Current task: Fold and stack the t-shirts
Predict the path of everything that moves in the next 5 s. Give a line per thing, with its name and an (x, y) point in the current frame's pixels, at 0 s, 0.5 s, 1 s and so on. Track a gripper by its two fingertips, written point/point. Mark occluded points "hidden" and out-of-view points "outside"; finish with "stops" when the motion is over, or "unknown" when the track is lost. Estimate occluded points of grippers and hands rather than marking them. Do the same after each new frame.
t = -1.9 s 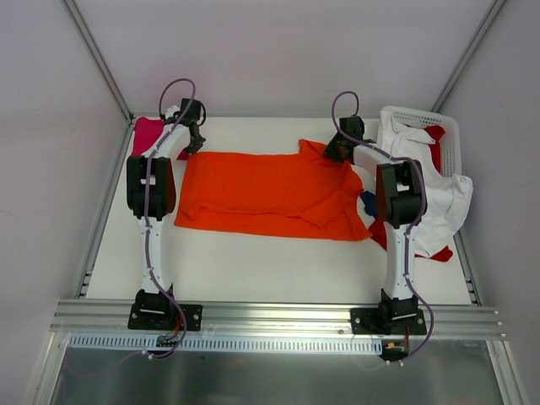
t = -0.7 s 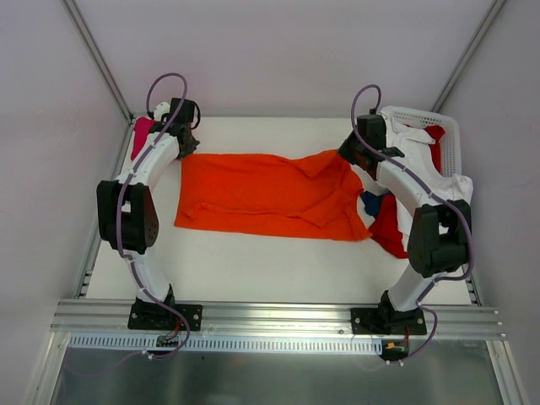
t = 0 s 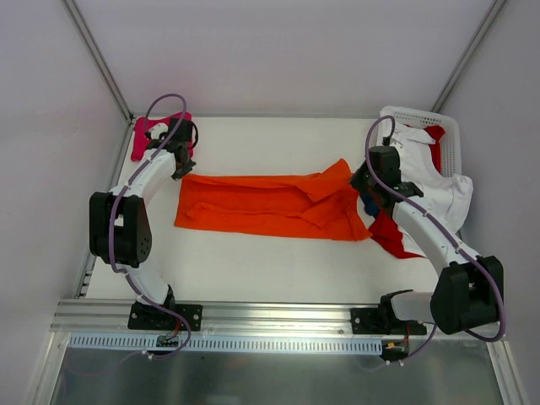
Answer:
robot's left gripper: (180, 174)/(181, 173) (182, 179)/(183, 179) (176, 190)/(192, 180) (196, 149)/(220, 136) (298, 167)/(314, 166) (344, 214)/(351, 216) (331, 204)/(332, 204) (310, 179)/(311, 180) (250, 150)/(266, 151) (234, 127)/(262, 128) (219, 146)/(247, 145)
robot's right gripper: (352, 179)/(352, 179) (353, 206)/(353, 206) (340, 223)/(358, 233) (339, 205)/(364, 218) (365, 210)/(365, 210) (370, 218)/(370, 218) (370, 219)/(370, 219) (370, 219)/(370, 219) (361, 217)/(370, 221) (319, 179)/(319, 179) (323, 198)/(323, 198)

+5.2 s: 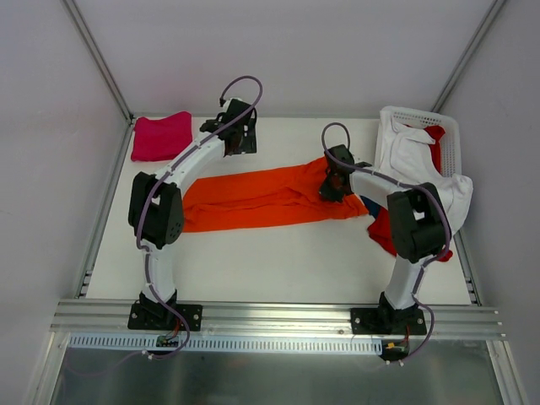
orange t-shirt: (270, 197) (265, 181) (249, 169) (245, 166) (248, 165) (248, 165) (248, 165) (251, 167) (273, 184) (300, 195) (300, 195)
robot's left gripper: (219, 150)/(247, 149) (217, 151)/(245, 148) (214, 157)/(241, 155) (210, 153)/(237, 150) (192, 161)/(221, 153) (178, 181)/(207, 170) (177, 187)/(206, 175) (178, 188)/(207, 176) (183, 192)/(211, 182) (186, 192)/(214, 182) (220, 209)/(248, 203)
robot's right gripper: (324, 198)/(324, 198) (320, 173)/(320, 173) (293, 134)/(293, 135) (283, 122)/(294, 137) (246, 159)/(246, 159) (218, 211)/(218, 211) (222, 215)/(222, 215) (225, 216)/(225, 216) (278, 240)/(278, 240) (323, 239)/(351, 247) (332, 229)/(361, 237)

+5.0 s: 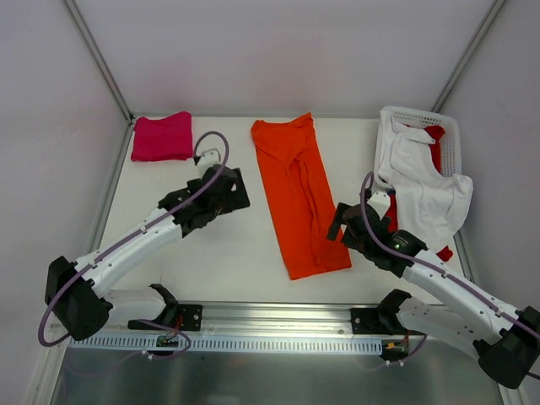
orange t-shirt: (300, 195) (300, 195) (300, 195) (299, 195) (297, 195) (292, 197) (292, 197) (292, 197) (290, 186) (289, 174) (289, 170)
robot's left gripper: (216, 203)/(244, 197) (258, 257)/(279, 251) (278, 272)/(298, 264) (296, 269)/(302, 266) (293, 267)/(294, 266) (274, 267)/(275, 267) (274, 267)/(275, 266) (273, 265)/(273, 265) (274, 239)/(275, 238) (268, 197)/(269, 196) (272, 178)/(273, 178)
robot's right gripper: (331, 228)/(361, 236) (338, 241)/(367, 250) (344, 239)/(372, 248) (346, 240)/(374, 250) (334, 248)/(357, 257) (327, 259)/(343, 265) (322, 265)/(328, 268) (326, 268)/(326, 268) (325, 249)/(325, 249) (322, 201)/(322, 201) (317, 181)/(317, 181)

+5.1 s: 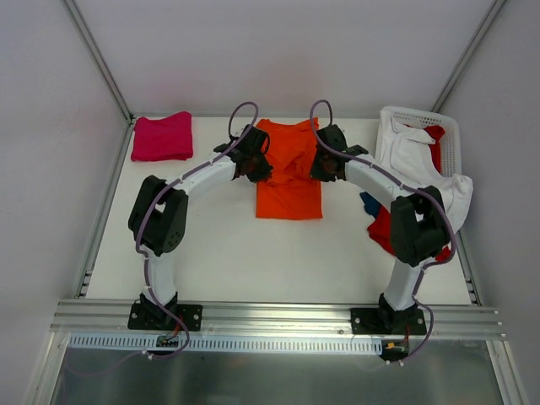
orange t-shirt: (289, 170) (287, 168) (287, 166) (287, 166) (287, 166) (287, 166) (287, 166) (288, 166) (288, 167) (289, 177) (287, 182)
robot's left gripper: (269, 176)/(270, 175) (261, 173)/(261, 173) (263, 174)/(276, 166) (255, 175)/(278, 164) (235, 170)/(259, 156) (236, 225)/(257, 209) (251, 213)/(268, 195) (260, 204)/(275, 186) (265, 205)/(266, 203) (262, 202)/(263, 201) (257, 198)/(258, 197)
robot's right gripper: (314, 177)/(314, 177) (312, 174)/(312, 174) (317, 172)/(318, 172) (310, 171)/(335, 180) (315, 166)/(342, 176) (303, 210)/(326, 220) (301, 198)/(320, 208) (312, 204)/(312, 204) (312, 203)/(312, 203) (308, 212)/(308, 212) (318, 208)/(318, 208)

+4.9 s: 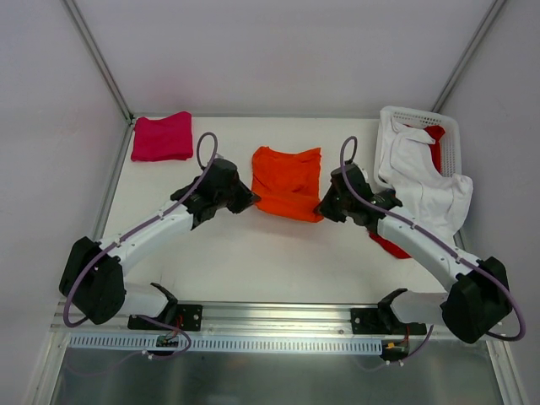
orange t-shirt: (287, 183) (287, 175) (287, 175) (284, 162) (282, 160) (282, 160) (282, 160) (282, 160) (279, 156) (275, 151) (273, 147)
robot's left gripper: (258, 198)/(258, 197) (261, 170)/(262, 169) (265, 157)/(265, 156) (260, 147)/(260, 146) (245, 146)/(259, 126) (230, 163)/(246, 142) (224, 182)/(240, 161) (222, 179)/(238, 159) (225, 180)/(241, 160) (230, 185)/(247, 166) (231, 183)/(248, 165)
robot's right gripper: (317, 210)/(317, 210) (319, 185)/(319, 185) (317, 166)/(318, 166) (309, 148)/(327, 164) (340, 162)/(359, 181) (319, 127)/(319, 127) (301, 159)/(301, 159) (301, 168)/(301, 168) (301, 162)/(301, 162) (295, 143)/(295, 143) (267, 111)/(278, 125)

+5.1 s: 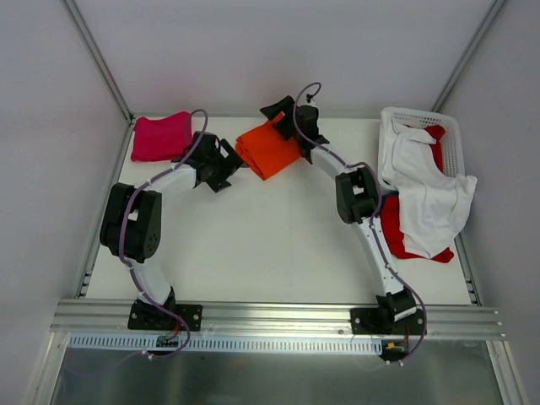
orange t-shirt: (273, 147) (273, 147) (274, 147) (281, 141) (276, 138) (220, 139) (202, 137) (180, 132) (170, 129) (161, 131) (155, 135)
robot's left gripper: (231, 183)/(248, 165) (234, 191)/(250, 173) (247, 171)/(258, 151) (263, 157)/(266, 151) (263, 146)/(264, 145) (200, 144)/(201, 144) (188, 129)/(189, 129) (166, 126)/(167, 126) (158, 121)/(159, 120) (147, 122)/(148, 121) (130, 133)/(131, 132)
robot's right gripper: (263, 110)/(275, 124) (296, 102)/(309, 116) (335, 151)/(350, 163) (346, 153)/(361, 166) (350, 154)/(363, 169) (344, 156)/(353, 172) (341, 157)/(349, 172) (338, 160)/(345, 176) (335, 160)/(342, 176) (334, 161)/(340, 176) (331, 165)/(337, 180)

